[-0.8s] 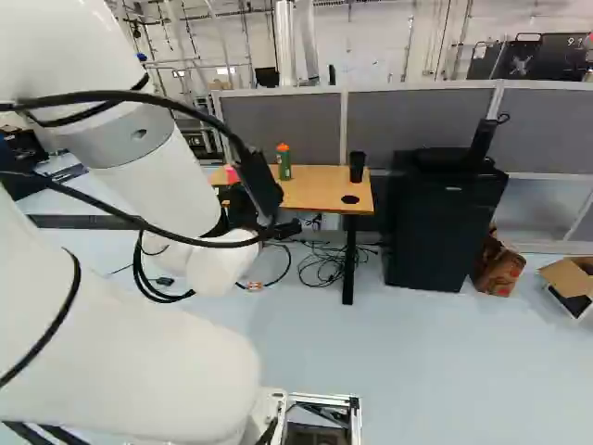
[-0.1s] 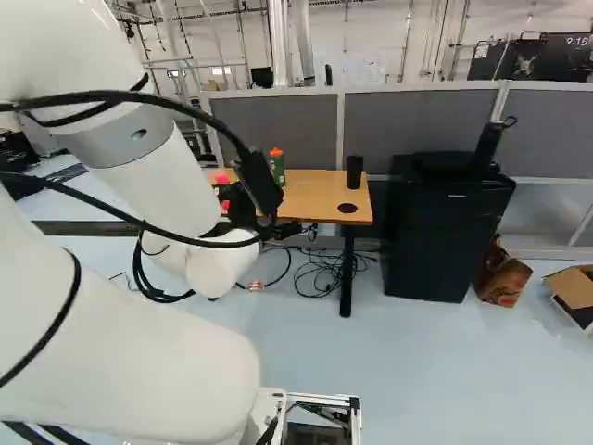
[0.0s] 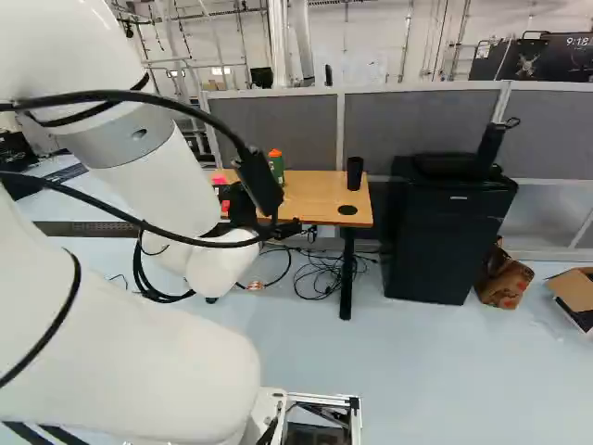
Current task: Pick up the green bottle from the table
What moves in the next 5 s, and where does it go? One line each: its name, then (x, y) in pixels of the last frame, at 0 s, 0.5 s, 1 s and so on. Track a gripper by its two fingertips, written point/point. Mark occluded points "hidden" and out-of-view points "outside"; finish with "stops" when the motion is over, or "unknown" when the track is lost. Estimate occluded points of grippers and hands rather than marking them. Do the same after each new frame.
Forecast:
green bottle with orange cap: (276, 170) (271, 175) (268, 180) hidden hidden (274, 199) stops
black robot gripper: (248, 222)/(298, 224) (248, 222)/(298, 224) (248, 222)/(298, 224) (248, 222)/(298, 224) (248, 222)/(298, 224) (248, 222)/(298, 224) (249, 221)/(299, 224) (251, 213)/(298, 216) (252, 206)/(295, 209) (254, 200)/(293, 203) (256, 197)/(292, 199)

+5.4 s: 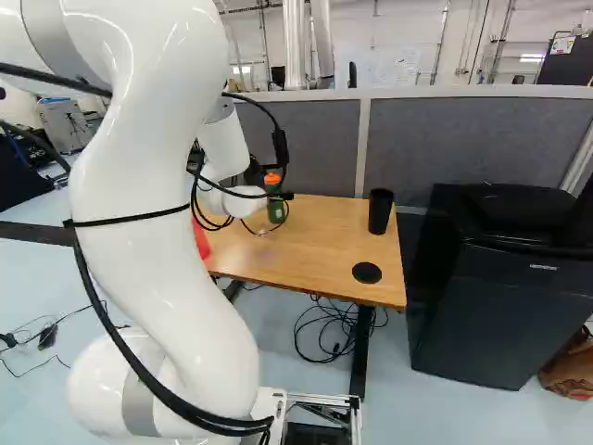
green bottle with orange cap: (275, 199) (274, 199) (272, 196) (270, 191) (267, 184) (264, 178) (261, 181) (260, 184) (263, 193) (267, 208) (271, 222)
black robot gripper: (258, 193)/(292, 196) (261, 192)/(287, 194) (262, 190)/(283, 192) (259, 185)/(281, 186) (256, 178)/(279, 180) (253, 172)/(276, 174) (250, 175)/(275, 177) (248, 179)/(274, 181) (251, 188)/(277, 190) (255, 203)/(282, 205) (258, 218)/(286, 220)

